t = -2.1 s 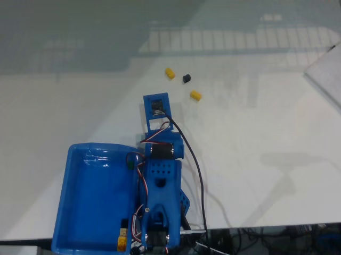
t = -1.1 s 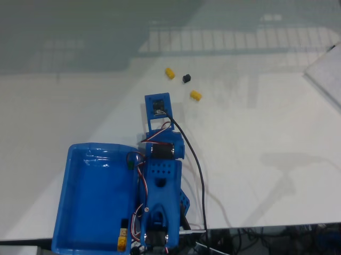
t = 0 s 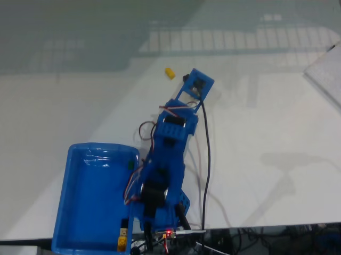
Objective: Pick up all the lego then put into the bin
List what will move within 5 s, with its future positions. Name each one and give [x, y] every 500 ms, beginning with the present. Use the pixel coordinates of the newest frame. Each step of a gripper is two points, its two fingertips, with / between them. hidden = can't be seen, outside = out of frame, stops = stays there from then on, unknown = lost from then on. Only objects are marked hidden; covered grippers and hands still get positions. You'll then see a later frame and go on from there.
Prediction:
wide yellow lego brick: hidden hidden hidden hidden hidden hidden hidden [88, 140] [99, 167] [116, 193] [120, 196]
gripper: [186, 112]/[174, 105] [194, 103]/[183, 96] [202, 97]/[191, 90] [201, 99]/[190, 93] [201, 99]/[190, 93] [201, 98]/[195, 95] [198, 87]/[192, 84] [122, 82]/[113, 83] [101, 166]/[96, 173] [104, 164]/[88, 186] [161, 70]/[138, 65]

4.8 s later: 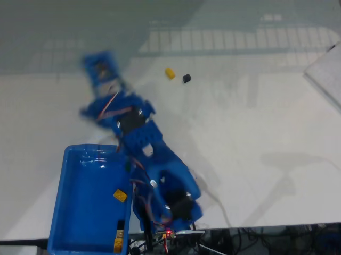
yellow lego brick: [170, 73] hidden hidden hidden hidden hidden hidden [87, 140] hidden [101, 189] [101, 189]
gripper: [112, 98]/[86, 104] [187, 73]/[166, 65] [182, 60]/[163, 60] [176, 68]/[162, 72] [176, 70]/[168, 72] [169, 62]/[167, 63] [104, 70]/[101, 70] [93, 157]/[91, 159] [100, 166]/[89, 183] [114, 97]/[93, 104] [191, 77]/[171, 72]

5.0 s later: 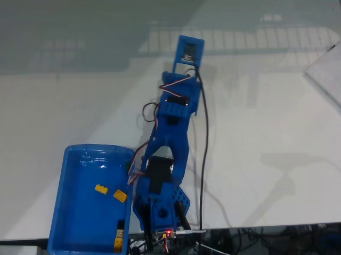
gripper: [191, 77]/[171, 72] [204, 82]/[185, 76] [194, 83]/[174, 78] [193, 79]/[177, 76] [192, 79]/[190, 79] [183, 65]/[181, 64] [110, 79]/[107, 80] [86, 165]/[84, 167] [97, 181]/[91, 192] [92, 146]/[74, 163] [151, 89]/[151, 89]

